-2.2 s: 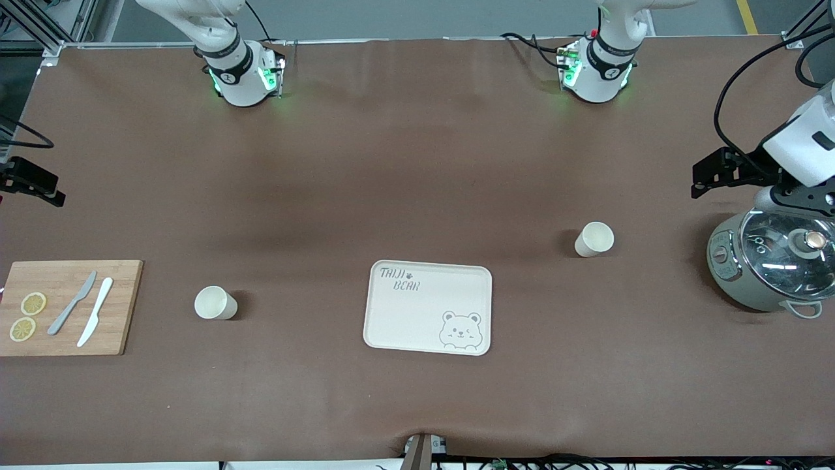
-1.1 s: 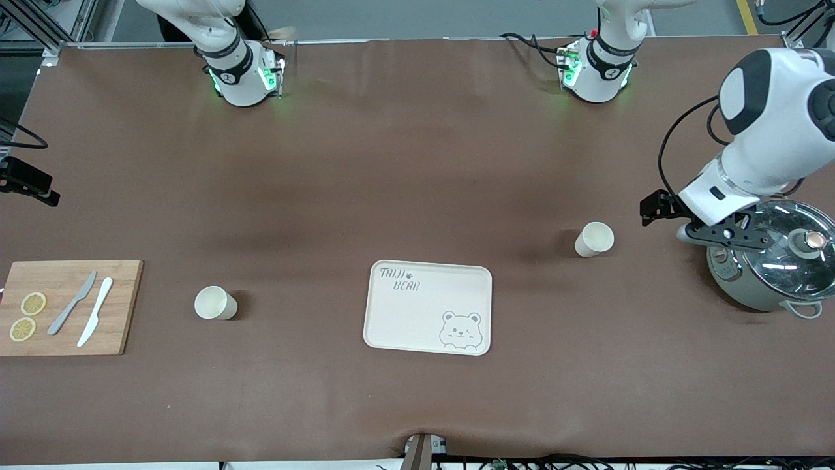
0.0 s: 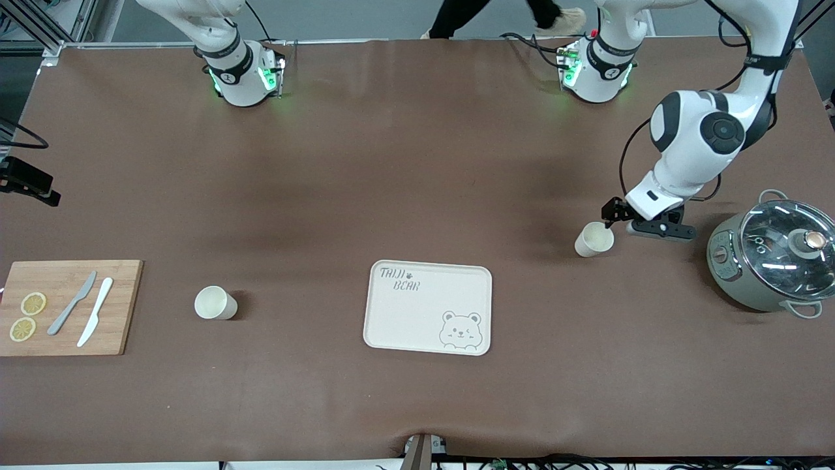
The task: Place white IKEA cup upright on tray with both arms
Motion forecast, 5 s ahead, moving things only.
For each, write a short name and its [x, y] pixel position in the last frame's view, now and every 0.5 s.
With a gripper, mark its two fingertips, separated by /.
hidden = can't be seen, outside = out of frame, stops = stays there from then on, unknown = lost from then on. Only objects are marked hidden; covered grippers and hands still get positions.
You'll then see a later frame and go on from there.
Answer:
white cup: [594, 239] [594, 239] [594, 239] [593, 239] [593, 239] [597, 237] [581, 239] [535, 241] [485, 256] [443, 270] [416, 275]
robot's left gripper: [607, 227]/[643, 232] [597, 236]/[632, 242] [592, 238]/[626, 244] [590, 237]/[624, 243] [593, 240]/[618, 244] [603, 243]/[604, 243] [594, 249]/[595, 250] [546, 246]/[547, 246] [492, 260]/[494, 260] [457, 275]/[458, 275] [424, 282]/[426, 282]
robot's right gripper: outside/[57, 202] outside/[57, 202] [16, 217]/[72, 216] [19, 219]/[74, 217] [28, 230]/[84, 226] [62, 248]/[114, 243] [82, 279]/[129, 274] [97, 292]/[141, 287] [128, 304]/[168, 298] [148, 303]/[186, 297] [160, 304]/[197, 298]

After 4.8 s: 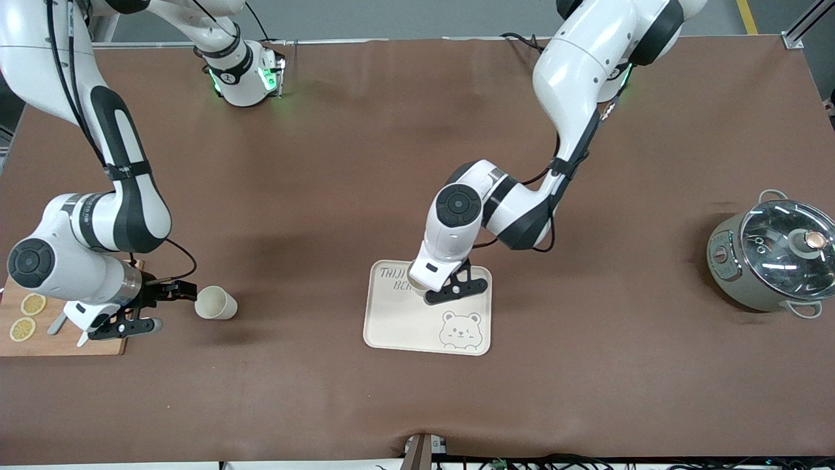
white cup: [423, 274] [408, 275] [403, 274] stops
white cup: [215, 303] [215, 303] [215, 303] [215, 303] [215, 303] [215, 303] [214, 303] [247, 298] [322, 290] [376, 289] [424, 289]
robot's left gripper: [436, 280]/[437, 279] [415, 285]/[416, 285] [411, 281]/[412, 281] [411, 277]/[413, 277] [411, 276]/[413, 276] [401, 272]/[425, 264] [409, 273]/[444, 260] [450, 291]/[487, 277] [493, 309]/[531, 298] [610, 344]/[648, 321] [686, 349]/[719, 320]
robot's right gripper: [155, 303]/[193, 297] [164, 307]/[201, 301] [175, 310]/[210, 304] [181, 308]/[216, 302] [183, 308]/[216, 302] [200, 307]/[207, 305] [201, 307]/[203, 306] [232, 299]/[233, 299] [311, 288]/[312, 288] [363, 287]/[364, 288] [415, 286]/[417, 287]

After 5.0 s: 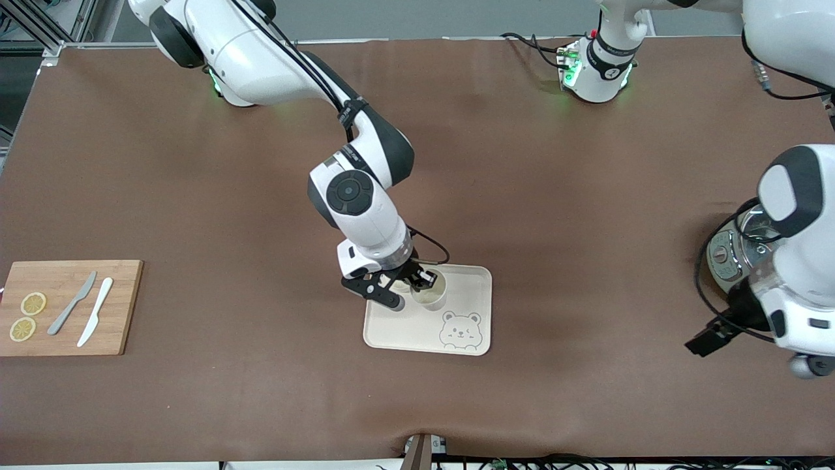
white cup: [428, 289] [440, 289] [446, 287] [449, 286] [449, 286] [448, 289] stops
robot's left gripper: [692, 349]/[724, 319] [703, 333]/[739, 308] [714, 331]/[753, 307] [740, 320]/[787, 302] [730, 315]/[777, 299] [728, 311]/[775, 296] [755, 305]/[806, 294] [770, 303]/[820, 292] [778, 301]/[827, 291] [764, 302]/[812, 293] [735, 295]/[783, 289]
robot's right gripper: [417, 286]/[419, 287] [427, 288]/[429, 288] [435, 287]/[436, 287] [437, 286]/[438, 287] [437, 286]/[438, 286] [435, 288]/[436, 289] [425, 286]/[444, 293] [417, 274]/[452, 287] [356, 211]/[400, 226] [137, 158]/[191, 164] [37, 215]/[90, 217]

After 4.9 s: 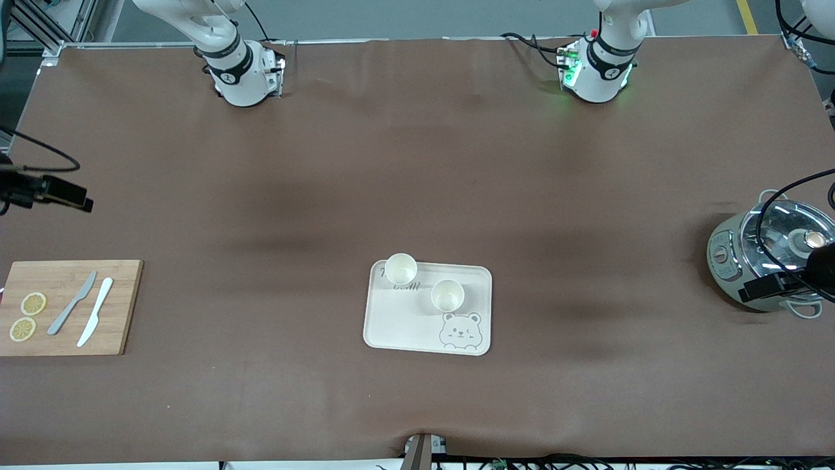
robot's left gripper: [742, 296]/[790, 289] [687, 290]/[735, 289] [668, 285]/[716, 285] [675, 286]/[724, 286] [689, 181]/[749, 184] [650, 155]/[709, 160] [654, 149]/[712, 153] [652, 148]/[710, 152] [648, 160]/[705, 165] stops
robot's right gripper: [35, 205]/[90, 208] [38, 210]/[91, 211] [42, 209]/[95, 210] [54, 209]/[104, 210] stops

